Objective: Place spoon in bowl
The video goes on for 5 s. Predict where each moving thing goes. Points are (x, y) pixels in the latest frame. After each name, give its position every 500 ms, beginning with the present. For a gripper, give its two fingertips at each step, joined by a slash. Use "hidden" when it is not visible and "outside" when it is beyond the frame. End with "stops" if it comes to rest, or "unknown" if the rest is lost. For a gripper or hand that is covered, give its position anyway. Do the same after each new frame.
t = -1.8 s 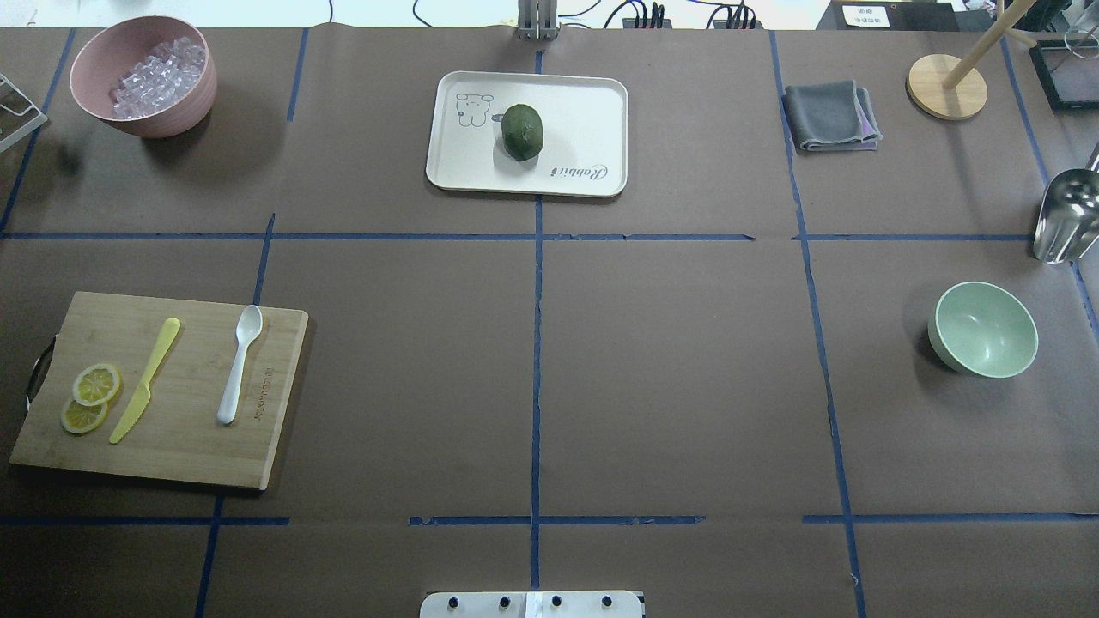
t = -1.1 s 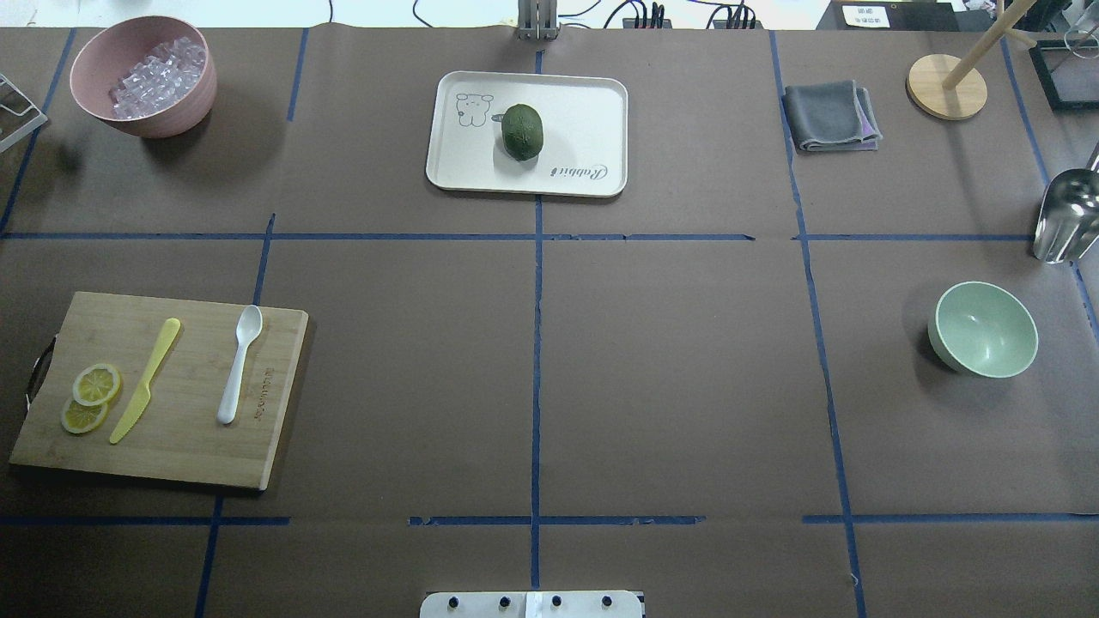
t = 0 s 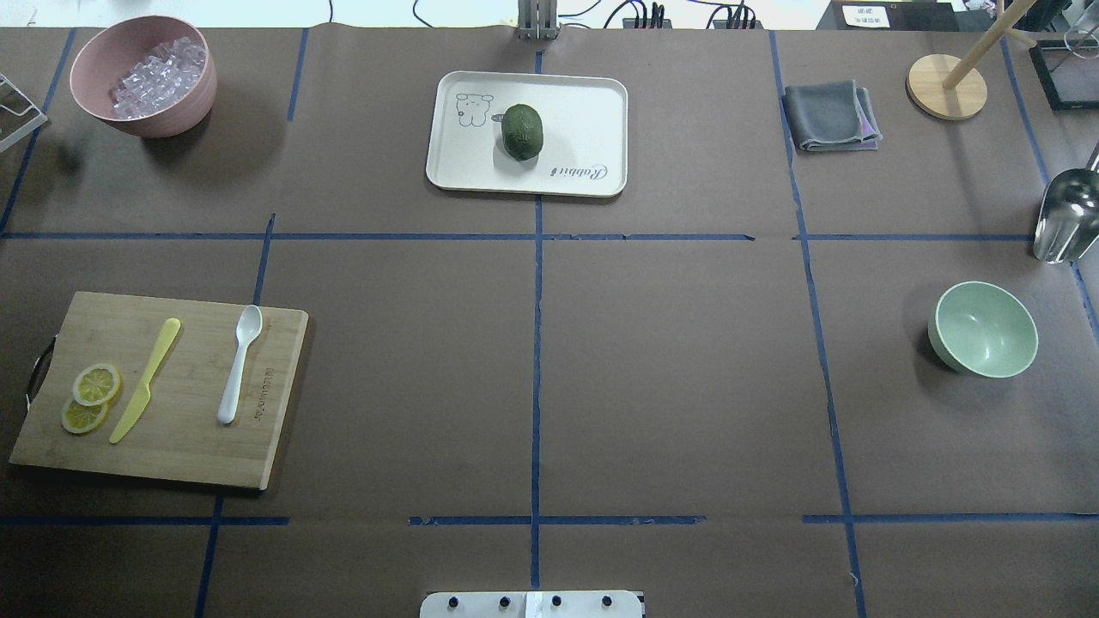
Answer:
light green bowl: (984, 330) (984, 330) (984, 330) (984, 330) (984, 330) (984, 330) (982, 332) (966, 318) (907, 264) (698, 268) (558, 305)
robot's right gripper: outside outside (1075, 269)/outside (1020, 307)/(1080, 315) (1004, 323)/(1065, 329) (998, 335)/(1059, 341) (1004, 342)/(1035, 345) (1013, 330)/(1016, 330) (947, 274)/(951, 274) (748, 279)/(751, 280) (595, 326)/(598, 327)

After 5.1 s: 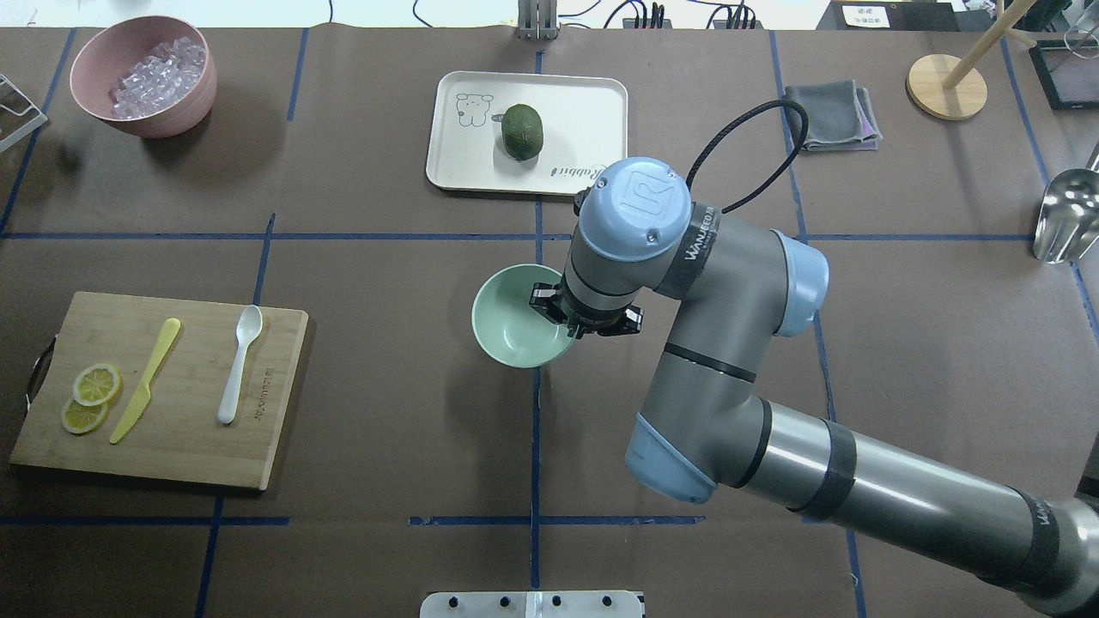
robot's left gripper: outside outside outside outside outside outside/(11, 247) (83, 293)/(155, 297) (180, 322)/(246, 327) (205, 331)/(265, 336) (209, 339)/(264, 344) (217, 344)/(264, 349)
robot's right gripper: (578, 329)/(581, 330) (569, 339)/(572, 340) (574, 336)/(577, 337) (561, 329)/(600, 338) (554, 299)/(620, 317) (617, 259)/(688, 271) (707, 216)/(779, 219) (786, 192)/(859, 189) (816, 189)/(889, 186) stops

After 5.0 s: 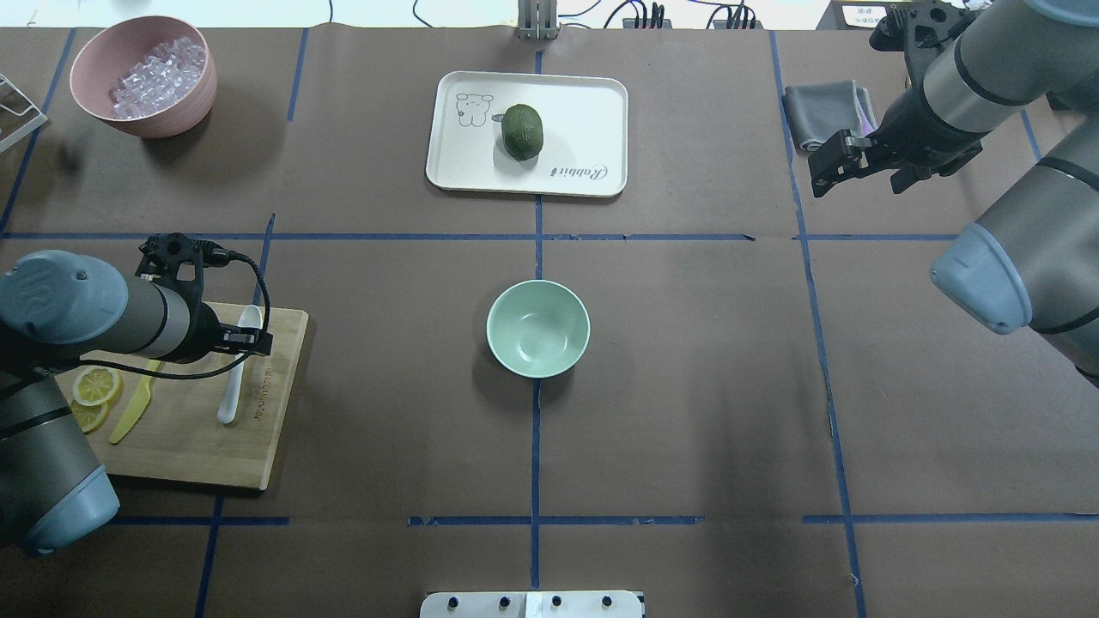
white plastic spoon: (240, 362) (240, 362) (242, 364) (246, 366) (312, 365) (478, 357) (537, 364) (546, 362) (542, 358) (538, 355) (536, 352)
robot's left gripper: (217, 344)/(264, 349) (223, 353)/(265, 357) (234, 361)/(255, 363) (239, 365)/(249, 366) (295, 354)/(306, 354) (467, 351)/(478, 348) (531, 358)/(541, 354) (538, 356)/(550, 352) (513, 354)/(569, 332) (458, 320)/(525, 296) (278, 263)/(355, 255)
robot's right gripper: (817, 191)/(890, 187) (817, 191)/(890, 187) (817, 190)/(889, 187) (815, 188)/(888, 185) (815, 187)/(888, 185) (862, 182)/(934, 179) (937, 172)/(1009, 166) (960, 169)/(1031, 163) (973, 173)/(1044, 166) (1045, 198)/outside outside

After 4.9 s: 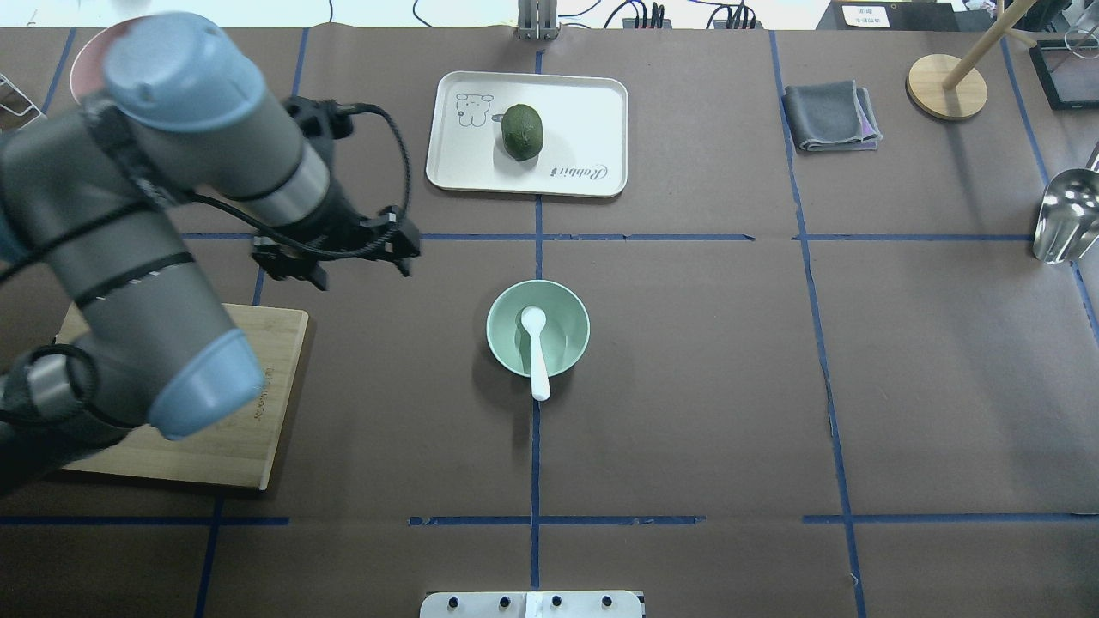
robot's left gripper: (327, 282)/(402, 269) (137, 220)/(214, 221) outside/(33, 206) outside outside outside outside outside outside stops

